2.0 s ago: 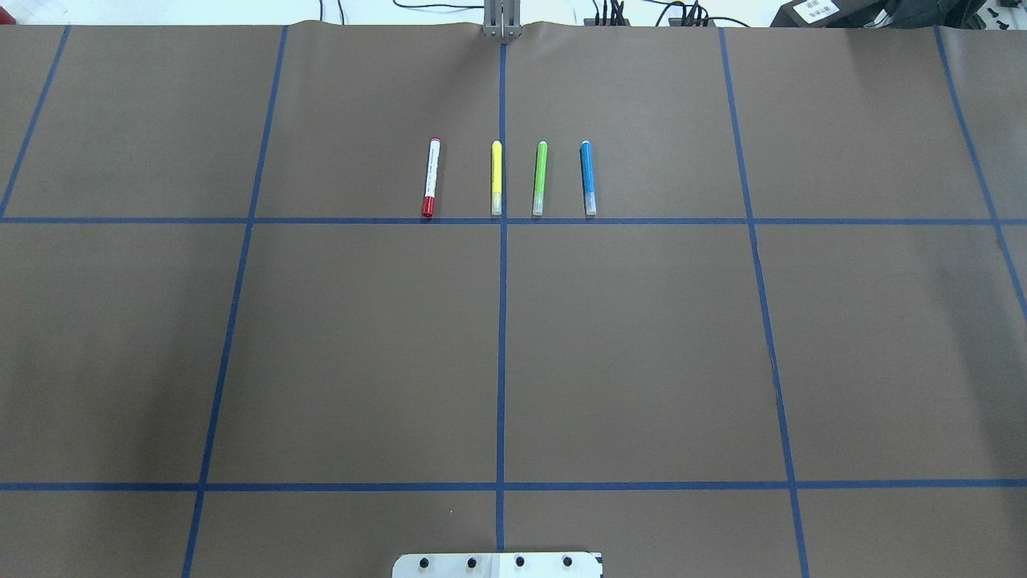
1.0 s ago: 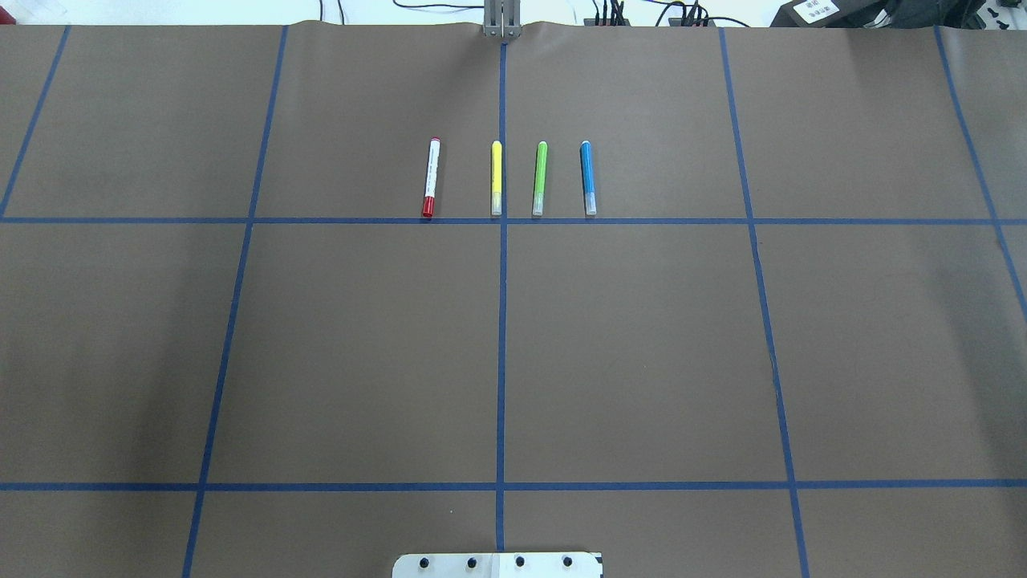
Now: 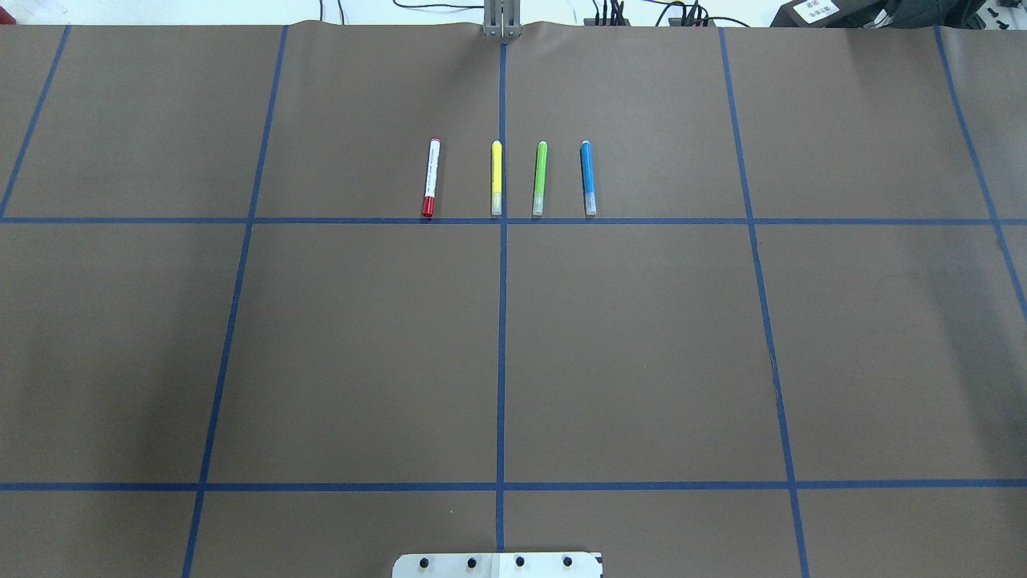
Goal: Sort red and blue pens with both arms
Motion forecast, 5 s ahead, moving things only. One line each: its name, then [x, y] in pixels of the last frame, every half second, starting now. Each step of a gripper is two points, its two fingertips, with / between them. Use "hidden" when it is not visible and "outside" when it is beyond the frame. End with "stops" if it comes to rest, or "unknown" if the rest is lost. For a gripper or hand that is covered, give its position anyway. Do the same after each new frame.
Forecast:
white marker with red cap: [432, 178] [432, 178] [432, 178] [432, 178] [432, 178] [432, 178] [432, 178] [432, 178] [432, 178] [426, 166] [417, 147]
robot's left gripper: outside outside [22, 117]/[86, 126] [251, 148]/[313, 153] [369, 159]/[427, 159] [405, 180]/[458, 182] [412, 191]/[456, 194] [418, 197]/[449, 199] [424, 201]/[445, 202] [424, 202]/[442, 203] [429, 193]/[438, 193]
robot's right gripper: outside outside outside outside [948, 154]/[1011, 158] [828, 141]/[889, 148] [784, 139]/[845, 147] [774, 140]/[835, 148] stops

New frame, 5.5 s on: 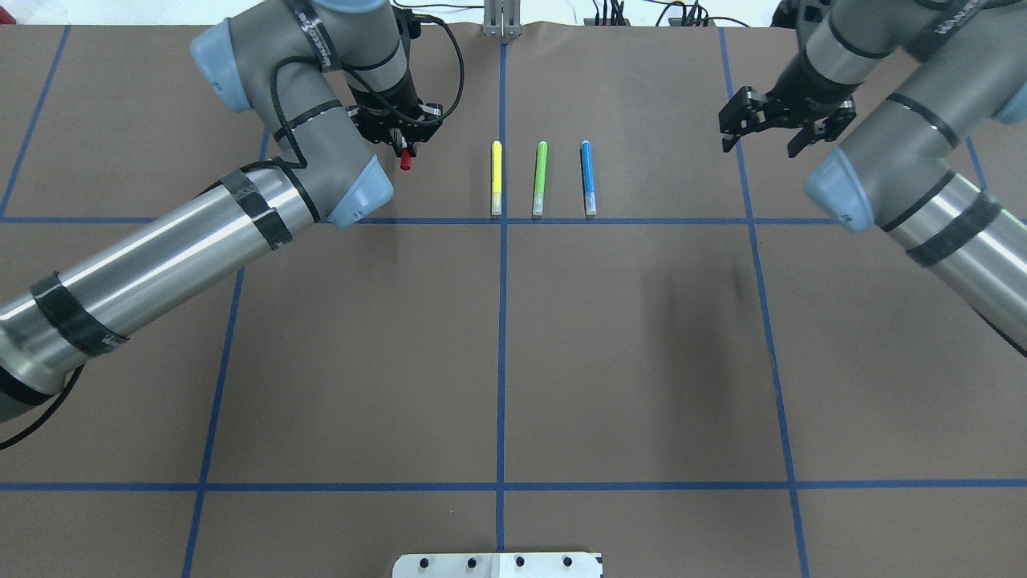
white marker with red cap: [409, 130] [346, 100] [284, 110] [248, 114] [237, 113] [236, 112] [227, 111] [206, 108] [150, 116] hidden hidden
blue pen: [587, 178] [587, 178] [587, 178] [587, 178] [587, 178] [589, 178] [593, 172] [600, 159] [644, 149] [729, 157] [797, 177]
robot's left gripper: [406, 157]/[416, 157] [344, 126]/[354, 125] [265, 144]/[276, 143] [232, 145]/[243, 143] [229, 142]/[241, 140] [228, 141]/[240, 140] [229, 141]/[240, 139] [216, 135]/[228, 133] [147, 144]/[159, 143] [30, 194]/[43, 195] outside
robot's right gripper: [730, 146]/[791, 150] [634, 157]/[691, 161] [600, 165]/[656, 168] [577, 184]/[628, 184] [573, 195]/[618, 194] [579, 198]/[610, 197] [588, 198]/[598, 198] [582, 180]/[592, 180] [641, 173]/[652, 171] [742, 175]/[754, 171] [796, 203]/[808, 199]

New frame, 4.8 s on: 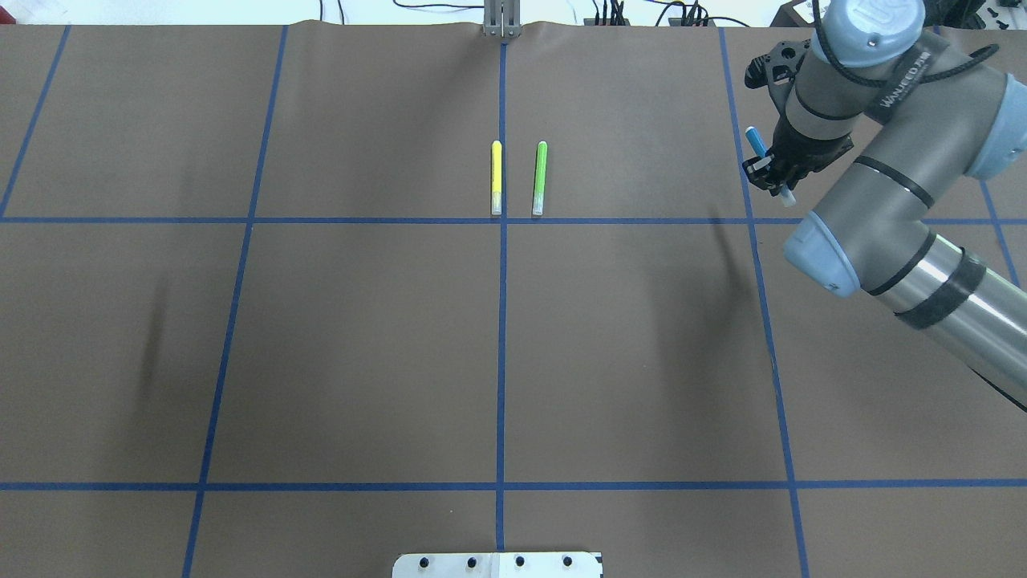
blue pen: [770, 165] [824, 190] [877, 214] [912, 230] [926, 239] [932, 242] [930, 239] [930, 238] [931, 238] [937, 238] [997, 255]
robot's right gripper: [774, 187]/[786, 183] [824, 224]/[836, 219] [892, 245]/[905, 241] [929, 253]/[942, 249] [945, 263]/[960, 259] [941, 265]/[955, 262] [940, 262]/[955, 259] [940, 261]/[955, 257] [941, 261]/[956, 257] [945, 261]/[959, 258] [1007, 277]/[1022, 273]

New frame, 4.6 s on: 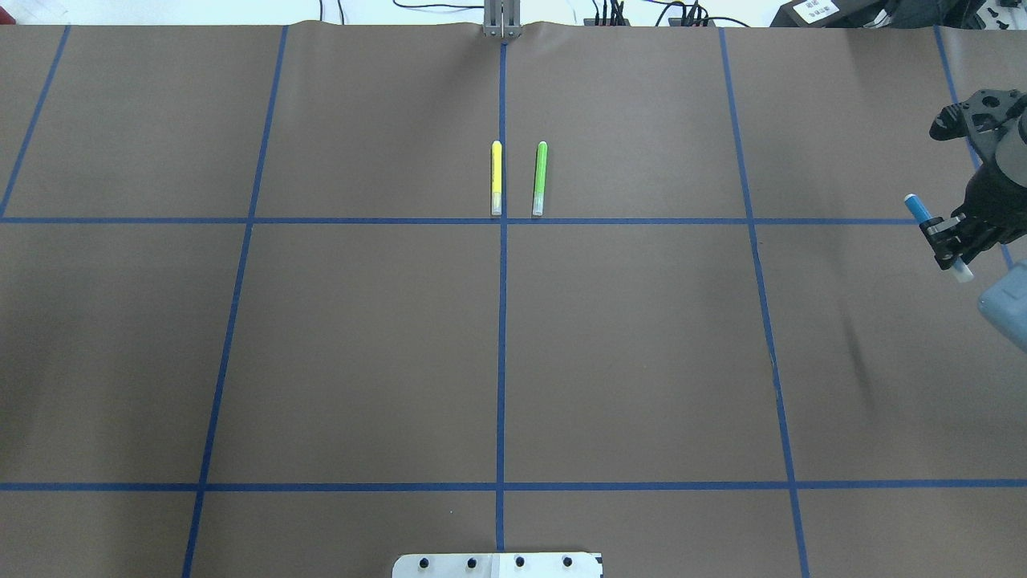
blue pen: [939, 238] [1013, 261] hidden hidden hidden hidden hidden hidden hidden hidden hidden
robot's right gripper: [951, 262]/[966, 259] outside outside outside outside outside outside outside outside outside outside

